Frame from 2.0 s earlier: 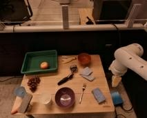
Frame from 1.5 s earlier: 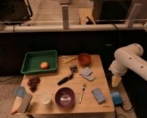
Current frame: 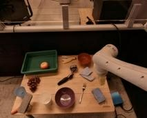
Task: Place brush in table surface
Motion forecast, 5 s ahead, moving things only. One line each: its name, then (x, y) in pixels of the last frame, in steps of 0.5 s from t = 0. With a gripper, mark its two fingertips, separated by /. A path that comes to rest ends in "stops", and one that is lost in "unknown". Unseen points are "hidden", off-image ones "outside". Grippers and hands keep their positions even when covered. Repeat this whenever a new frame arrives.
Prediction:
robot's right gripper: (101, 83)/(93, 67) (96, 81)/(88, 67) (92, 80)/(83, 66) (90, 80)/(80, 66) (89, 79)/(79, 67) (89, 79)/(78, 67) (88, 78)/(77, 67) (88, 77)/(77, 66) (87, 76)/(76, 65) (86, 75)/(75, 65) (84, 74)/(73, 64)

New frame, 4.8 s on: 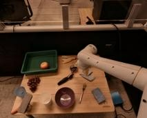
robot's right gripper: (85, 74)/(74, 64) (83, 74)/(72, 64) (83, 74)/(72, 64) (82, 74)/(71, 64) (80, 73)/(70, 64) (79, 72)/(68, 63) (78, 72)/(67, 63) (77, 72)/(67, 63) (75, 70)/(68, 65) (72, 68)/(71, 67) (72, 68)/(71, 67)

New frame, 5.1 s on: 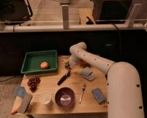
black-handled metal scoop (brush): (65, 74) (65, 74) (65, 74) (65, 74) (65, 74) (65, 74) (65, 74) (66, 74) (68, 73) (69, 72) (68, 69)
robot's right gripper: (72, 68)/(70, 67) (73, 69)/(71, 67) (75, 70)/(67, 63) (76, 72)/(65, 63) (76, 73)/(64, 65) (76, 73)/(64, 67) (76, 74)/(64, 70) (74, 74)/(66, 70) (71, 72)/(70, 71) (72, 71)/(71, 71) (71, 69)/(70, 68)

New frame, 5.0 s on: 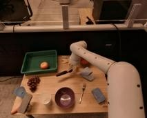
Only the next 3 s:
black-handled metal scoop (brush): (68, 69) (67, 66) (68, 66) (67, 70) (67, 74) (68, 75) (69, 75)
robot's right gripper: (71, 69)/(70, 68) (70, 65)/(70, 64) (71, 64)/(70, 63) (70, 66)/(69, 66) (71, 72)/(70, 71) (74, 74)/(69, 72) (78, 75)/(66, 70)

